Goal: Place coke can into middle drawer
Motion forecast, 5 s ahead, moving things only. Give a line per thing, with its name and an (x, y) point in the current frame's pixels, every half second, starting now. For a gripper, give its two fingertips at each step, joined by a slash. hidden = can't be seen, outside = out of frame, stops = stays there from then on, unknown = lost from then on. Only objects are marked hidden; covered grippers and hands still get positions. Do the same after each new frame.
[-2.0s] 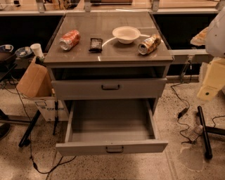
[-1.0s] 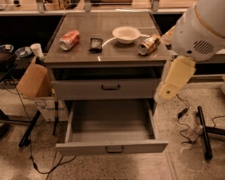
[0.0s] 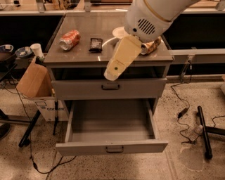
robot gripper: (109, 78)/(123, 32) (93, 68)/(110, 31) (74, 52)/(93, 26) (56, 42)/(75, 23) (51, 42)/(70, 25) (49, 46)/(67, 30) (51, 47)/(67, 33) (55, 48)/(70, 34) (57, 49)/(70, 35) (57, 50)/(69, 36) (60, 48)/(70, 35)

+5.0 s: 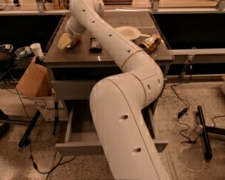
red coke can: (73, 38) (81, 31) (89, 27) (92, 35) (96, 47) (92, 60) (89, 73) (84, 86) (83, 105) (84, 118) (87, 123)
robot gripper: (60, 48)/(70, 35) (71, 39)/(79, 27) (79, 35)/(86, 23) (83, 45)/(89, 31) (87, 62)/(92, 43) (86, 76)/(88, 54) (84, 90)/(83, 66) (79, 102)/(79, 79) (77, 119)/(78, 99) (77, 130)/(80, 114) (79, 131)/(83, 118)

